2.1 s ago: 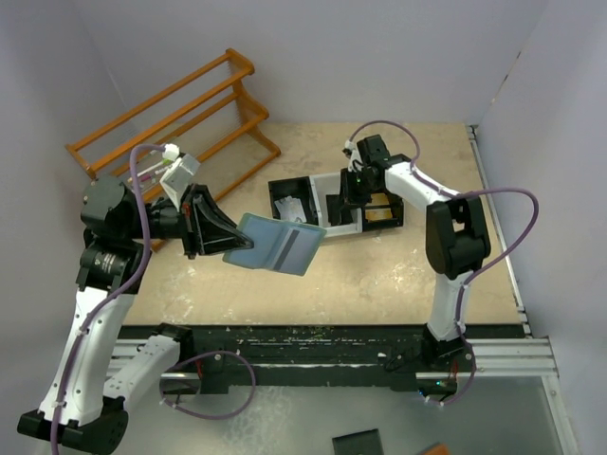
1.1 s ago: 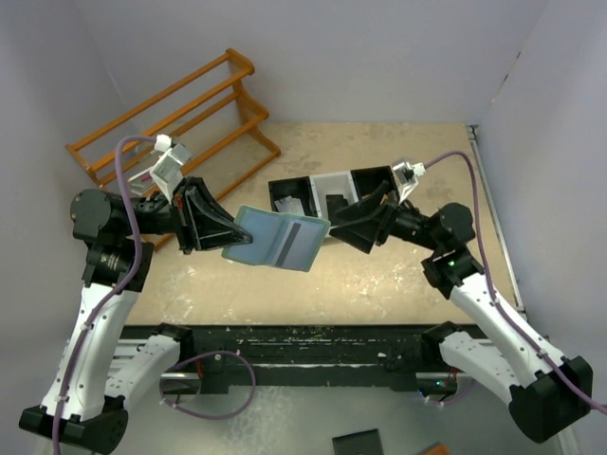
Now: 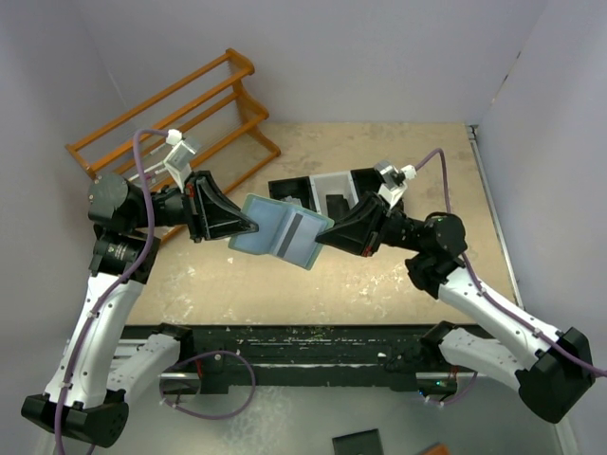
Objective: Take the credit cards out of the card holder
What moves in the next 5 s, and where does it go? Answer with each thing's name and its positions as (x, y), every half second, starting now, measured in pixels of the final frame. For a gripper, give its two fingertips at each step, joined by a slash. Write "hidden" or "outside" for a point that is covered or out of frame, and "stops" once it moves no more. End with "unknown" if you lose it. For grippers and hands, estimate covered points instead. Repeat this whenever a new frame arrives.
blue-green card holder: (281, 231) (282, 232) (281, 232) (279, 227) (276, 223) (270, 222) (270, 218) (271, 217) (278, 227) (280, 234) (276, 234)
silver printed credit card: (300, 238) (299, 239) (298, 238) (294, 232) (293, 228) (273, 222) (270, 218) (277, 219) (270, 224) (263, 228) (257, 229)
white card with black stripe: hidden hidden hidden hidden hidden (279, 228) (282, 224) (288, 224) (291, 233) (293, 241) (291, 242)
robot's left gripper: (259, 222)/(259, 223) (259, 222)/(259, 223) (259, 221)/(259, 222) (260, 219)/(260, 219) (260, 218)/(260, 219) (259, 212)/(259, 212) (250, 208)/(261, 226) (253, 218)/(265, 237) (254, 222)/(264, 241) (255, 224)/(265, 245) (264, 240)/(261, 263)
robot's right gripper: (316, 236)/(315, 235) (316, 240)/(315, 238) (316, 242)/(315, 241) (309, 225)/(309, 224) (307, 217)/(309, 214) (293, 220)/(293, 220) (298, 210)/(298, 210) (288, 212)/(288, 212) (296, 217)/(296, 217) (298, 231)/(298, 231) (298, 231)/(298, 230)

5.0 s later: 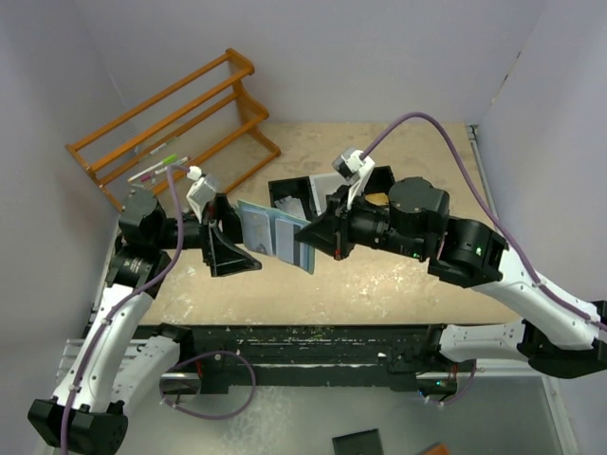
blue-green card holder: (276, 235) (282, 222) (276, 223) (274, 235) (275, 236) (278, 234) (279, 234) (280, 232) stops
silver printed credit card: (257, 230) (261, 218) (257, 220) (256, 234) (257, 235) (260, 233) (262, 233) (265, 232) stops
white card with black stripe: (290, 243) (300, 229) (294, 229) (290, 240) (291, 241) (294, 238) (295, 238) (297, 236) stops
robot's left gripper: (264, 239)/(261, 262) (265, 244)/(262, 265) (263, 227)/(260, 248) (261, 223)/(261, 234) (261, 227)/(261, 234) (262, 231)/(263, 238) (262, 236)/(262, 238) (264, 234)/(264, 234) stops
robot's right gripper: (297, 231)/(298, 231) (309, 217)/(309, 216) (304, 217)/(304, 217) (298, 228)/(298, 227) (304, 227)/(305, 226) (302, 226)/(302, 226) (302, 227)/(302, 227) (308, 228)/(314, 223) (321, 213)/(336, 203) (301, 230)/(303, 221) (281, 241)/(283, 233)

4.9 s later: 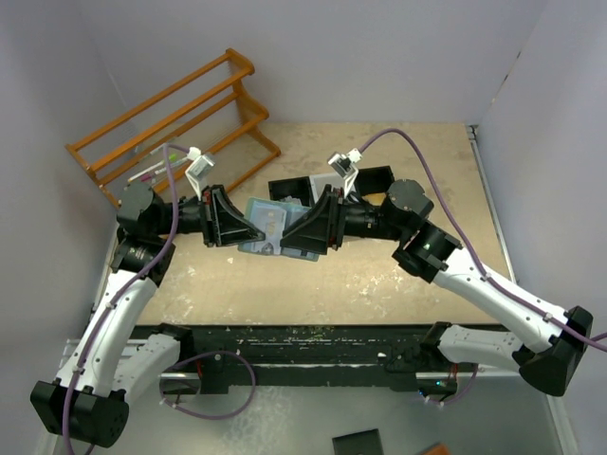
blue-green card holder: (282, 229) (280, 229) (279, 229) (280, 231) (280, 227) (274, 217) (264, 206) (262, 207) (263, 212) (266, 215) (268, 213)
silver printed credit card: (268, 230) (267, 231) (268, 231) (274, 233) (284, 232) (309, 222) (318, 208) (306, 207) hidden hidden hidden
white card with black stripe: (300, 234) (298, 234) (297, 234) (298, 237) (298, 233) (292, 219) (278, 206) (275, 207) (278, 213) (281, 217) (285, 214)
robot's left gripper: (265, 232)/(265, 233) (265, 233)/(264, 234) (264, 233)/(263, 234) (263, 233)/(263, 234) (263, 232)/(263, 233) (261, 221)/(262, 221) (249, 207)/(250, 208) (247, 215)/(248, 216) (248, 218)/(249, 220) stops
robot's right gripper: (281, 240)/(283, 233) (282, 246)/(284, 240) (276, 238)/(276, 237) (281, 240)/(281, 239) (290, 240)/(290, 240) (320, 225)/(320, 225) (331, 216)/(331, 216) (312, 200)/(313, 200) (293, 212)/(293, 212) (291, 213)/(291, 213) (290, 212)/(300, 211)

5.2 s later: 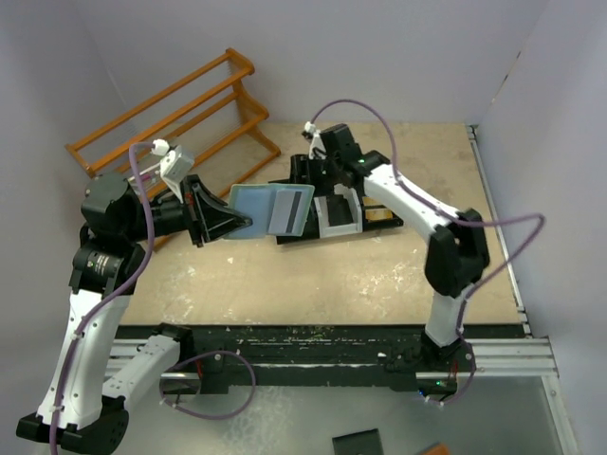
blue-green card holder: (269, 210) (274, 205) (279, 207) (280, 208) (284, 221) (283, 248) (261, 264) (256, 260) (259, 245) (264, 230) (268, 245)
white card with black stripe: (286, 211) (292, 207) (297, 209) (299, 210) (299, 221) (293, 244) (274, 257) (268, 252) (270, 235) (270, 218) (267, 232)
robot's left gripper: (251, 217)/(252, 218) (255, 209)/(255, 210) (257, 212)/(257, 213) (258, 213)/(258, 214) (254, 204)/(262, 225) (252, 209)/(257, 239) (259, 228)/(261, 249) (262, 247)/(262, 247) (264, 224)/(264, 224) (263, 208)/(263, 208) (261, 208)/(262, 231)
robot's right gripper: (286, 198)/(305, 196) (319, 222)/(332, 208) (317, 216)/(316, 201) (307, 215)/(306, 213) (309, 210)/(309, 209) (299, 246)/(299, 246) (278, 253)/(278, 253) (269, 252)/(270, 249) (296, 239)/(301, 216) (281, 222)/(281, 219) (274, 232)/(274, 232)

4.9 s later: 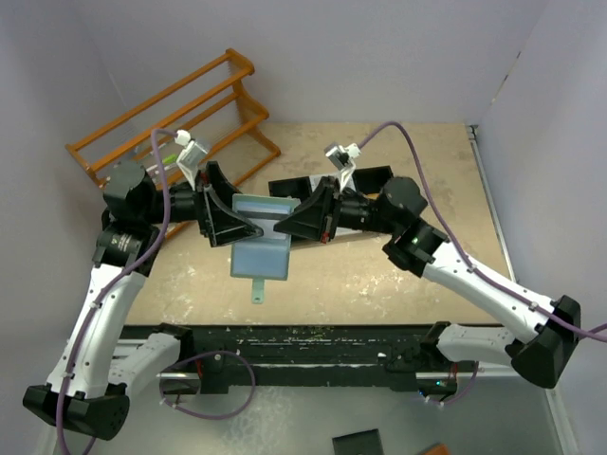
blue-green card holder: (263, 237) (285, 273) (284, 265) (282, 255) (286, 244) (286, 243) (286, 251) (286, 251) (286, 244) (285, 228) (284, 222)
white card with black stripe: (264, 224) (278, 262) (275, 254) (271, 245) (271, 235) (270, 236) (269, 247) (270, 249) (270, 243) (270, 229) (271, 224)
robot's left gripper: (262, 207)/(263, 228) (262, 227)/(264, 245) (263, 247)/(263, 259) (267, 251)/(267, 252) (268, 236)/(267, 237) (267, 238)/(265, 246) (268, 242)/(265, 253) (268, 249)/(268, 250) (268, 242)/(268, 243) (268, 224)/(268, 224) (269, 222)/(269, 223)
robot's right gripper: (274, 225)/(274, 224) (285, 260)/(285, 259) (279, 248)/(279, 248) (271, 248)/(276, 236) (289, 231)/(290, 220) (280, 220)/(280, 220) (276, 233)/(276, 233) (273, 236)/(273, 236) (309, 198)/(323, 181) (321, 217)/(324, 206) (288, 232)/(291, 225)

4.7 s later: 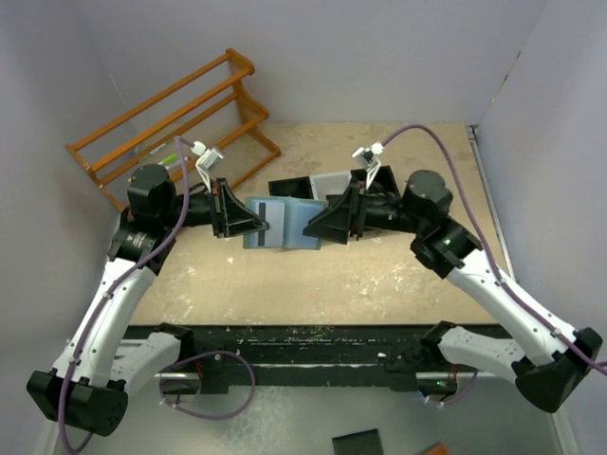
blue-green card holder: (285, 223) (284, 222) (283, 224) (283, 226) (282, 227) (281, 228) (280, 231) (281, 231) (280, 226) (273, 219) (264, 235)
white card with black stripe: (270, 224) (271, 224) (270, 226) (270, 228) (270, 229) (269, 230) (273, 233) (288, 232) (310, 227) (324, 221) (321, 215)
robot's left gripper: (268, 222)/(269, 223) (269, 222)/(270, 223) (269, 224)/(269, 224) (268, 226)/(268, 227) (268, 227)/(268, 228) (267, 228)/(267, 228) (267, 229)/(266, 230) (267, 230)/(267, 231) (267, 224)/(267, 225) (259, 214)/(260, 216) (248, 225)/(248, 228)
robot's right gripper: (304, 230)/(308, 222) (285, 230)/(288, 225) (279, 226)/(280, 224) (273, 230)/(273, 229) (281, 238)/(281, 237) (279, 236)/(279, 236) (284, 239)/(284, 239) (296, 242)/(296, 242) (321, 234)/(321, 234) (338, 224)/(338, 224) (336, 218)/(336, 218)

